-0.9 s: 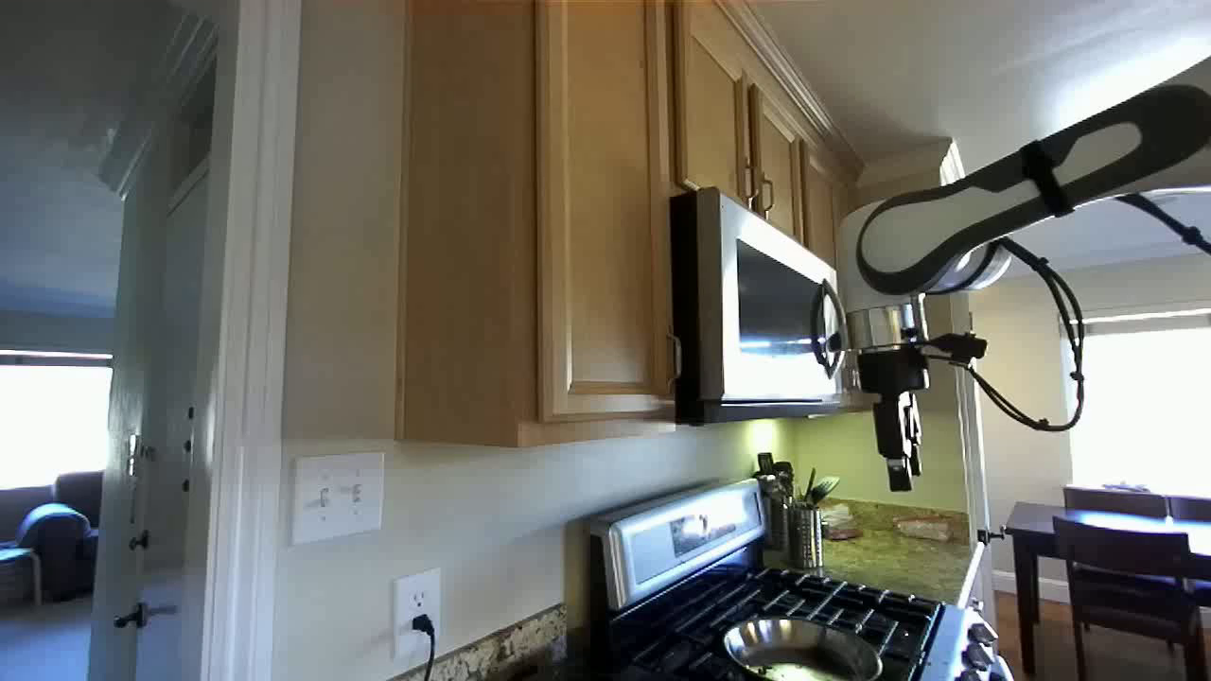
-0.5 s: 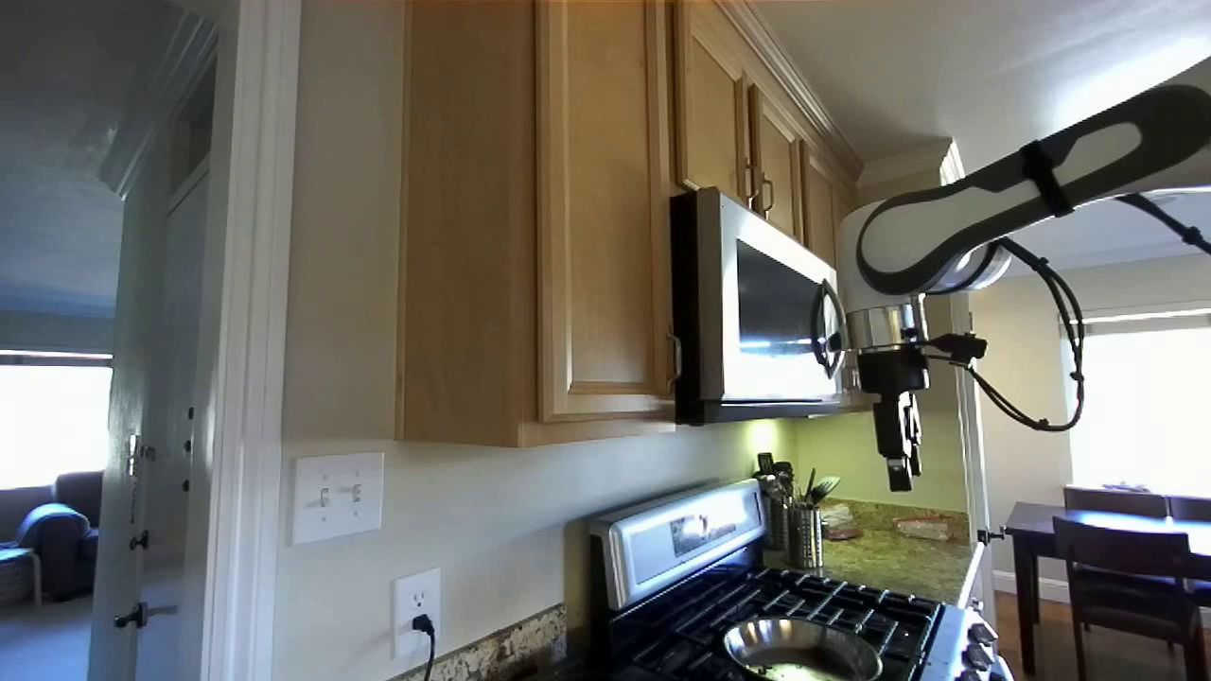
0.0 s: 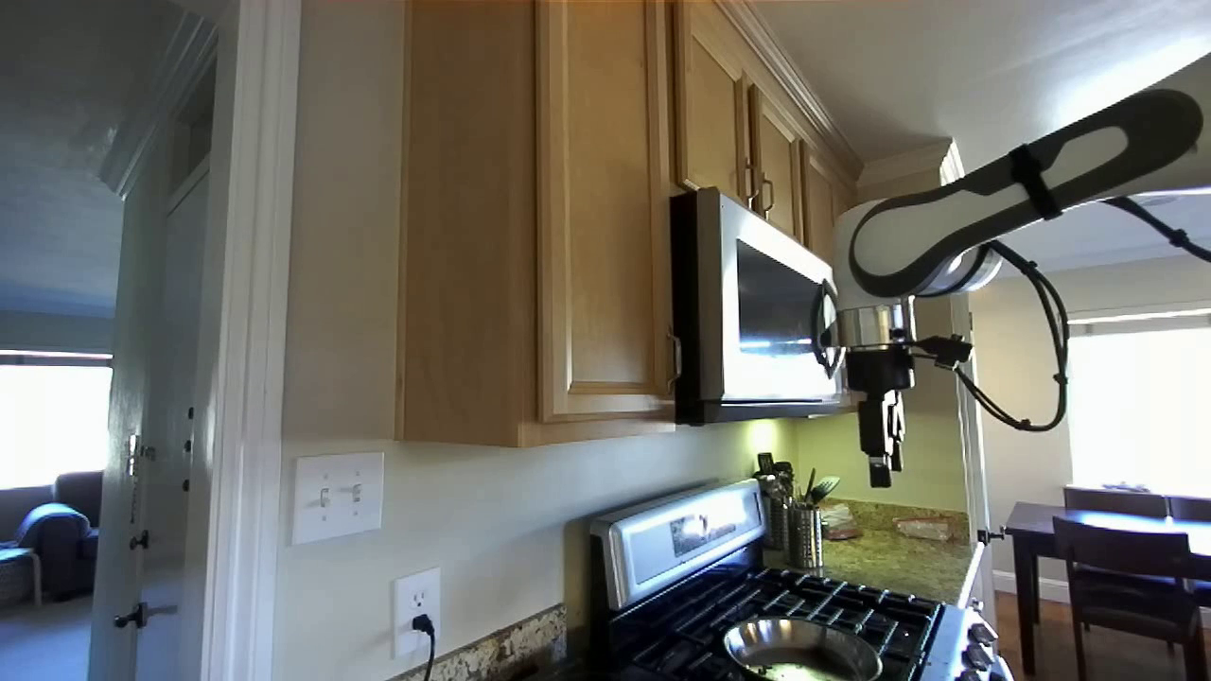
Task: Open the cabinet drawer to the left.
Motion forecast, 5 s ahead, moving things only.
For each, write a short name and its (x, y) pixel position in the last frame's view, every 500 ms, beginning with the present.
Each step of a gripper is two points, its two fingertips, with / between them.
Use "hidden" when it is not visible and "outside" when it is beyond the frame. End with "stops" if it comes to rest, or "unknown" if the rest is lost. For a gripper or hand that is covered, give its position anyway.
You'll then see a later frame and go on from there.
gripper: (891, 469)/(881, 485) (801, 423)/(783, 439) (736, 397)/(716, 413) (734, 395)/(714, 411) (719, 374)/(697, 390) (700, 353)/(678, 371) (688, 359)/(673, 372) (678, 364)/(671, 370) (678, 364)/(671, 370) (691, 364)/(685, 370) (720, 373)/(718, 380)

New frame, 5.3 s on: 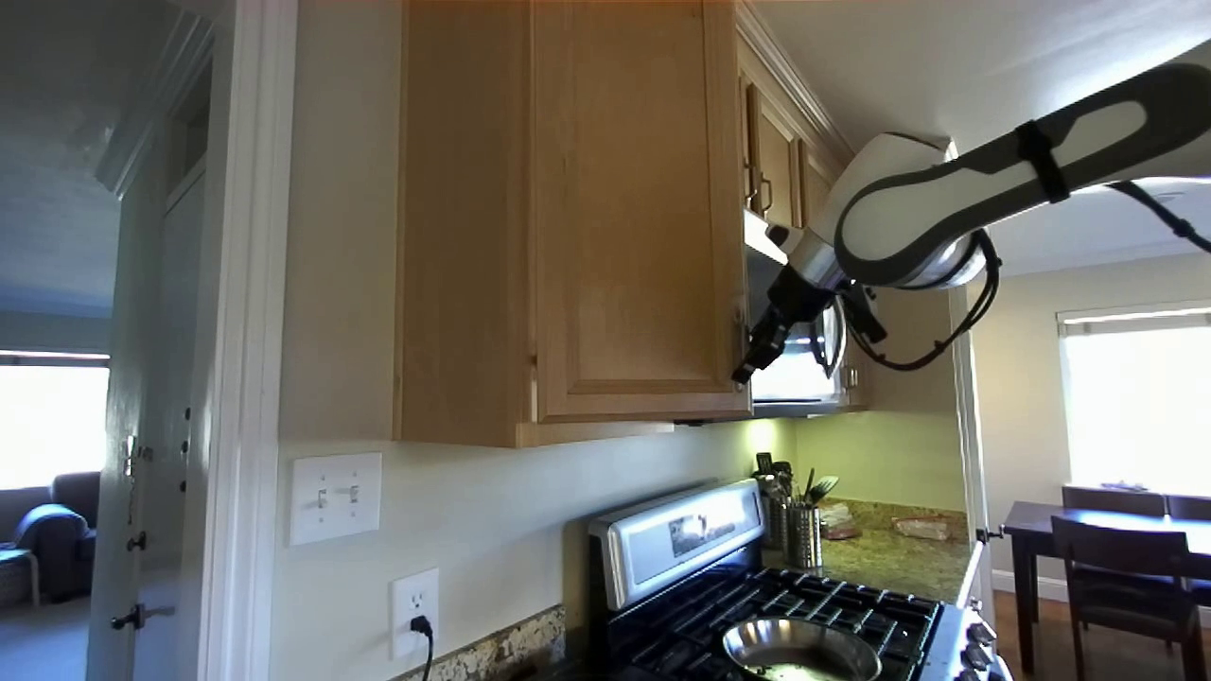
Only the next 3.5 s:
wooden cabinet door: (640, 200) (657, 200) (664, 200) (662, 200) (659, 201) (647, 201) (635, 202) (628, 202)
gripper: (739, 371)/(737, 379) (776, 367)/(779, 377) (791, 375)/(828, 408) (829, 359)/(888, 397) (853, 346)/(893, 378) (778, 371)/(776, 395) (737, 391)/(723, 410) (736, 417)/(722, 435)

